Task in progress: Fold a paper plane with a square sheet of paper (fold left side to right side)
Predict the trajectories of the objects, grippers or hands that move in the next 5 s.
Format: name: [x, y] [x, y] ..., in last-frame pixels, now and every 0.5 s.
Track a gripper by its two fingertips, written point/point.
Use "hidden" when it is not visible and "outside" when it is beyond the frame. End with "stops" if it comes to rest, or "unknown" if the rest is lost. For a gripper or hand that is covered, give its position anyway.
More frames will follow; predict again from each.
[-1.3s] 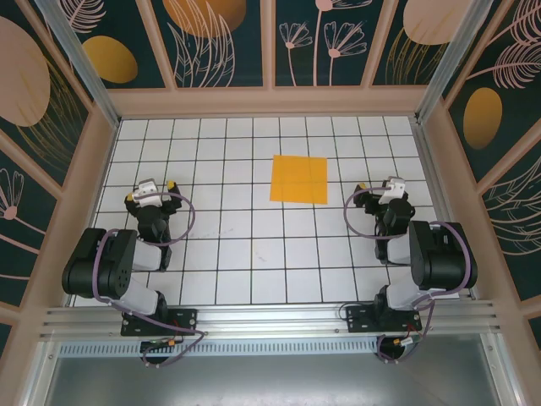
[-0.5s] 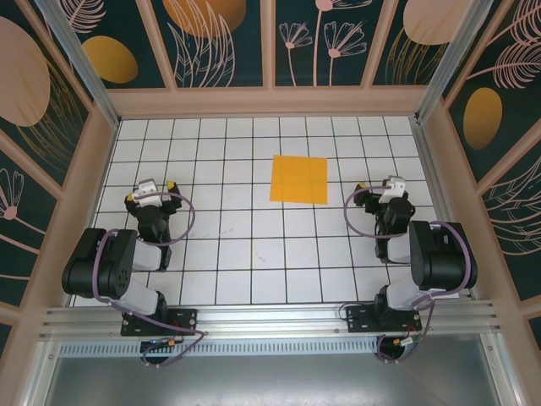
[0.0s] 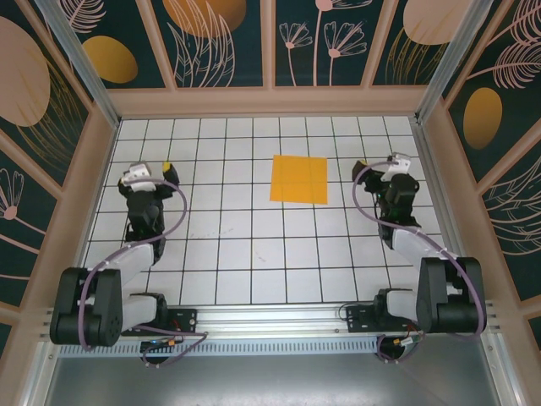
orange paper sheet: [299, 179] [299, 179] [299, 179] [299, 179] [298, 179] [296, 179] [301, 173] [308, 164] [296, 167] [285, 171] [282, 178]
robot's left gripper: [133, 173]/[164, 164] [217, 153]/[245, 156] [269, 171]/[292, 177] [277, 184]/[299, 190] [279, 188]/[300, 194] [279, 188]/[300, 194] [255, 171]/[278, 174] [242, 150]/[261, 156] [252, 150]/[265, 161] [263, 161]/[264, 164] [257, 176]/[257, 176]
robot's right gripper: [362, 161]/[390, 167] [318, 153]/[339, 161] [312, 155]/[331, 162] [311, 158]/[330, 165] [308, 162]/[326, 167] [299, 174]/[313, 177] [304, 182]/[309, 184] [307, 163]/[311, 162] [298, 171]/[299, 167] [292, 174]/[293, 169] [311, 160]/[327, 157]

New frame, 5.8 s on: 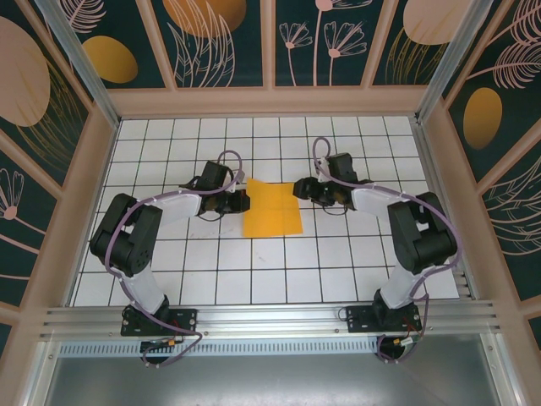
orange paper sheet: [273, 209] [273, 205] [277, 204] [280, 203] stops
robot's left gripper: [249, 205]/[249, 205] [250, 201]/[251, 201] [255, 198]/[263, 197] [267, 200]/[275, 197] [271, 198]/[278, 195] [271, 199]/[279, 196] [259, 195]/[271, 193] [267, 199]/[278, 197] stops
robot's right gripper: [294, 191]/[306, 195] [283, 194]/[295, 198] [283, 195]/[296, 199] [284, 191]/[295, 197] [282, 180]/[289, 186] [279, 191]/[279, 191] [288, 190]/[288, 190] [292, 194]/[293, 194] [302, 184]/[311, 188] [314, 188]/[324, 193] [313, 190]/[323, 195]

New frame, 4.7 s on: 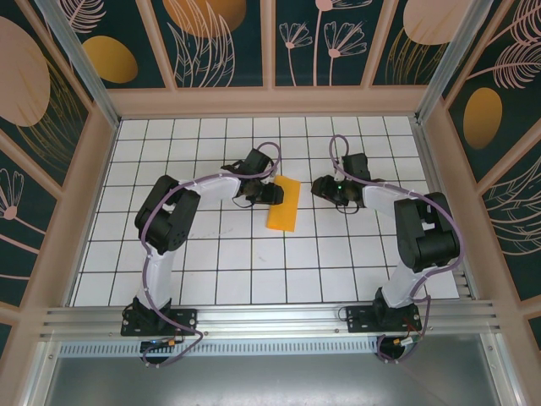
robot's right gripper: [314, 189]/[323, 194] [309, 192]/[317, 195] [302, 196]/[310, 199] [302, 194]/[309, 197] [293, 193]/[296, 194] [292, 194]/[295, 195] [302, 185]/[305, 187] [293, 197]/[295, 198] [297, 192]/[300, 193] [308, 188]/[311, 190] [295, 197]/[297, 198]

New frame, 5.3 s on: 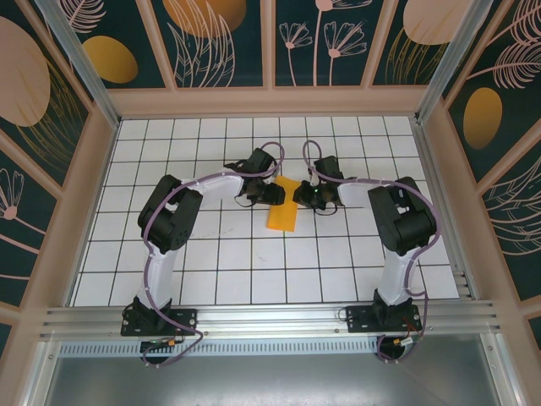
robot's left gripper: [268, 200]/[281, 201] [263, 196]/[277, 198] [272, 189]/[283, 190] [276, 203]/[286, 203] [271, 208]/[281, 208] [272, 209]/[281, 209] [272, 209]/[281, 209] [272, 212]/[281, 214] [272, 219]/[281, 221] [273, 226]/[282, 230] [276, 233]/[285, 237]
robot's right gripper: [294, 199]/[297, 200] [295, 200]/[297, 201] [295, 200]/[297, 201] [295, 200]/[297, 201] [294, 200]/[297, 201] [287, 187]/[289, 188] [279, 189]/[281, 190] stops

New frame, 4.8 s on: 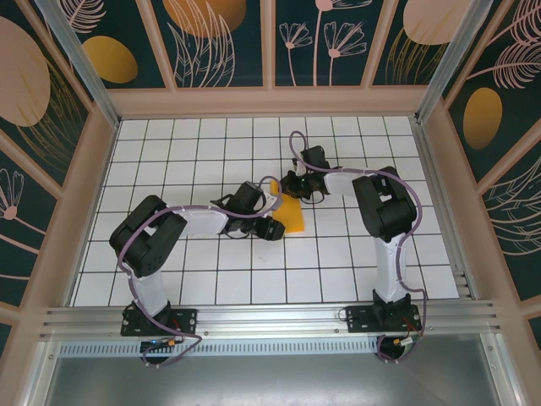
robot's left gripper: [275, 231]/[283, 234] [276, 241]/[285, 245] [278, 212]/[287, 215] [281, 219]/[289, 221] [280, 220]/[289, 221] [280, 219]/[289, 221] [280, 215]/[290, 216] [283, 206]/[293, 207] [281, 198]/[292, 199] [274, 181]/[285, 180] [266, 164]/[277, 163]
robot's right gripper: [279, 191]/[281, 191] [279, 190]/[281, 191] [279, 190]/[281, 191] [279, 190]/[281, 191] [298, 168]/[305, 172] [296, 224]/[298, 224] stops

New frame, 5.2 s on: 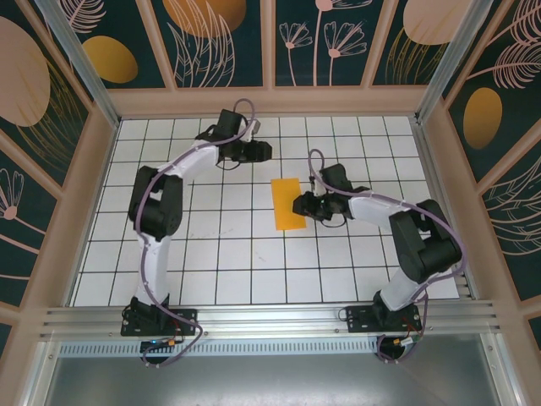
robot's left gripper: [259, 156]/[270, 155] [272, 193]/[282, 192] [274, 196]/[284, 195] [274, 196]/[284, 195] [272, 196]/[284, 196] [267, 192]/[280, 197] [289, 219]/[305, 229] [284, 216]/[301, 227] [291, 219]/[296, 222] [295, 219]/[296, 220] [290, 217]/[290, 217]
robot's right gripper: [294, 210]/[302, 212] [302, 202]/[312, 205] [301, 199]/[312, 203] [296, 199]/[306, 203] [292, 198]/[300, 202] [289, 198]/[295, 202] [286, 193]/[293, 198] [285, 194]/[291, 199] [285, 194]/[291, 199] [286, 187]/[295, 194] [313, 186]/[318, 191]

